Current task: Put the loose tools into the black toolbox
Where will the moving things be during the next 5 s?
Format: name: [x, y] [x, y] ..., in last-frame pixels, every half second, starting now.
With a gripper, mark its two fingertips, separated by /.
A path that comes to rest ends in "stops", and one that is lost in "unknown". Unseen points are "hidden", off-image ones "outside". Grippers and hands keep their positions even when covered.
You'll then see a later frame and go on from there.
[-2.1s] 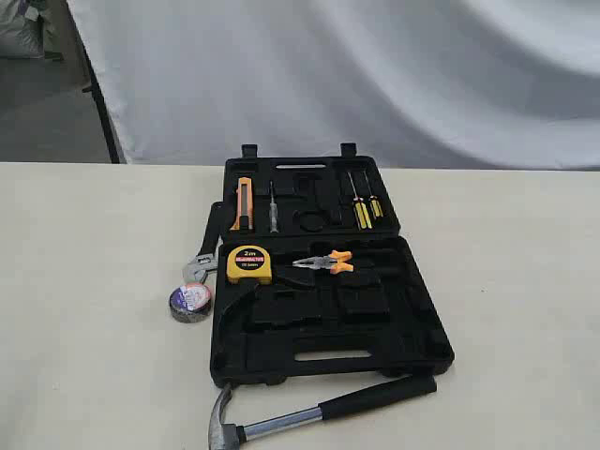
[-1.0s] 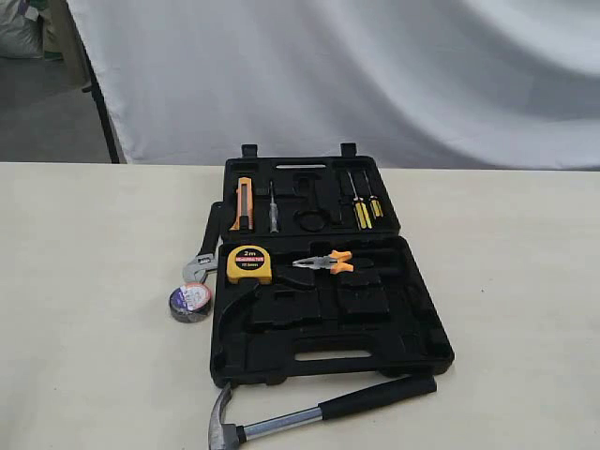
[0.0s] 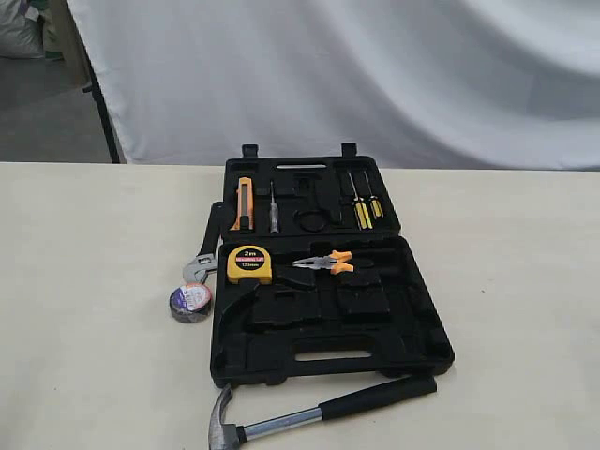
roll of electrical tape: [190, 303] [190, 303] [190, 303] [190, 303] hidden [192, 304] [191, 304] [307, 173] [357, 213] [346, 211] hidden
robot's right gripper: outside [513, 356]/[513, 356] [360, 369]/[360, 369] [245, 360]/[270, 350] [139, 310]/[204, 274] [162, 318]/[215, 281] [170, 319]/[207, 292] [283, 182]/[324, 163] [334, 217]/[371, 211] [322, 208]/[357, 203] [317, 200]/[352, 196]

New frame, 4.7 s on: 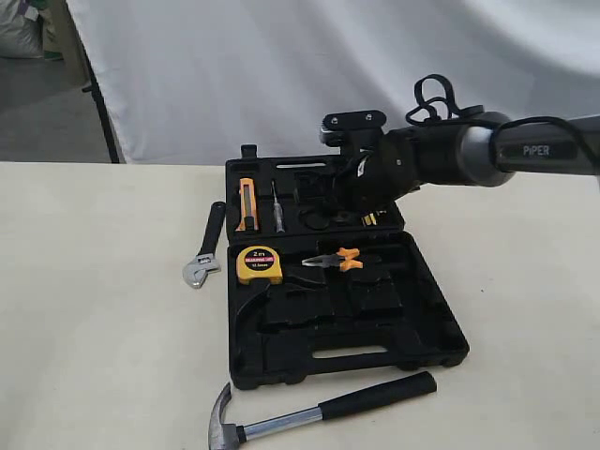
roll of electrical tape: [341, 206] hidden hidden hidden hidden [317, 214] stops
robot's right gripper: [319, 206]/[355, 201] [315, 206]/[350, 201] [305, 207]/[338, 206] [302, 212]/[335, 212] [294, 213]/[338, 212] [307, 191]/[322, 191] [310, 186]/[319, 186] [313, 165]/[352, 163] [370, 184]/[370, 184] [299, 364]/[299, 364] [238, 423]/[248, 394]

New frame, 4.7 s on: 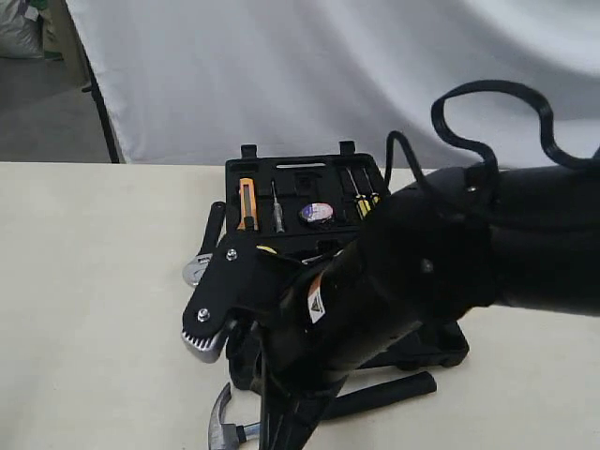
claw hammer: [316, 413] [316, 413] [316, 413] [313, 413] [310, 412] [308, 411] [311, 418] [318, 414] [332, 345] [341, 327] [350, 349]
robot's right gripper: [264, 387]/[264, 387] outside/[261, 406] outside/[251, 391] [246, 440]/[250, 373] [240, 448]/[247, 387] outside/[253, 394] outside/[246, 399] outside/[241, 430] [285, 340]/[287, 319] [280, 322]/[287, 305] [283, 351]/[286, 333]

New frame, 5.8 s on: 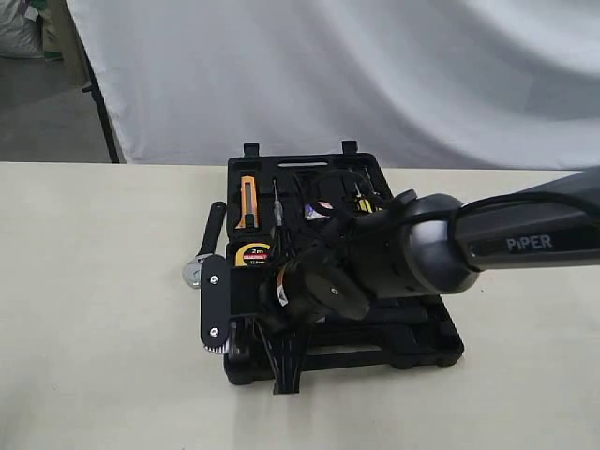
claw hammer: [332, 318] [333, 318] [334, 318] [333, 322] [332, 325] [332, 325] [332, 325] [340, 323] [344, 322] [343, 324] [342, 327]
robot's right gripper: [264, 329]/[263, 311] [265, 329]/[265, 311] [266, 329]/[266, 311] [274, 338]/[270, 279] [288, 315]/[286, 255] [223, 281]/[225, 274] [218, 309]/[218, 308] [279, 334]/[279, 333] [277, 282]/[277, 281] [331, 326]/[331, 326] [290, 270]/[290, 270]

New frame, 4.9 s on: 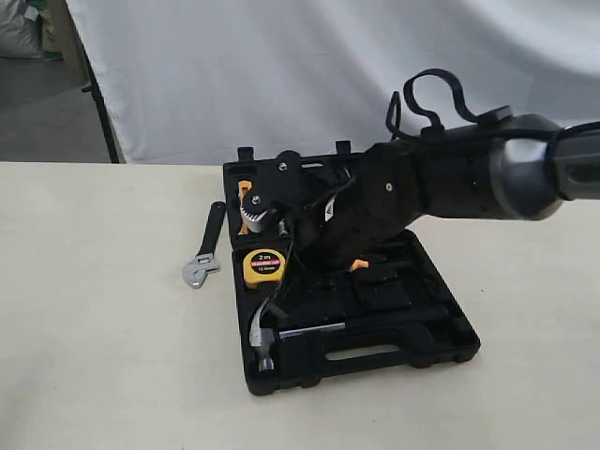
adjustable wrench: [205, 247] [205, 247] [205, 247] [205, 247] [202, 248] [183, 281] [172, 385] [154, 413] hidden hidden hidden
robot's right gripper: [295, 270]/[295, 270] [333, 260]/[333, 260] [225, 267]/[248, 257] [155, 266]/[210, 243] [166, 273]/[216, 251] [155, 314]/[192, 292] [173, 414]/[195, 397] [130, 423]/[130, 423] [122, 331]/[134, 320] outside/[153, 399] outside/[143, 432]

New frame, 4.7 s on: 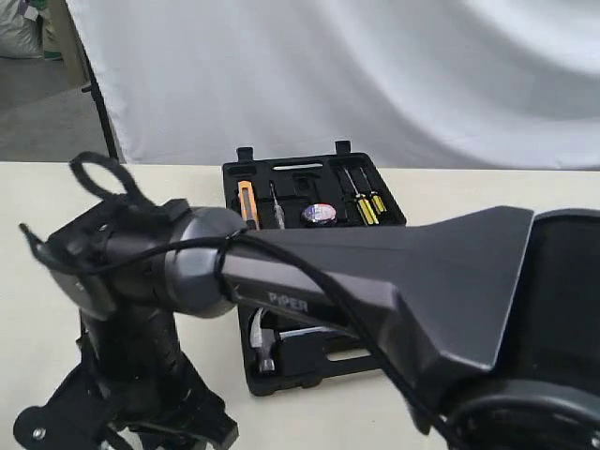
adjustable wrench: hidden hidden hidden hidden hidden hidden hidden [105, 388] hidden hidden [84, 415]
robot's right gripper: outside/[138, 420] outside/[143, 435] [186, 439]/[119, 419] [184, 447]/[117, 436] outside/[126, 438] outside/[112, 445] outside/[82, 444] outside outside outside/[62, 410] outside/[70, 433]

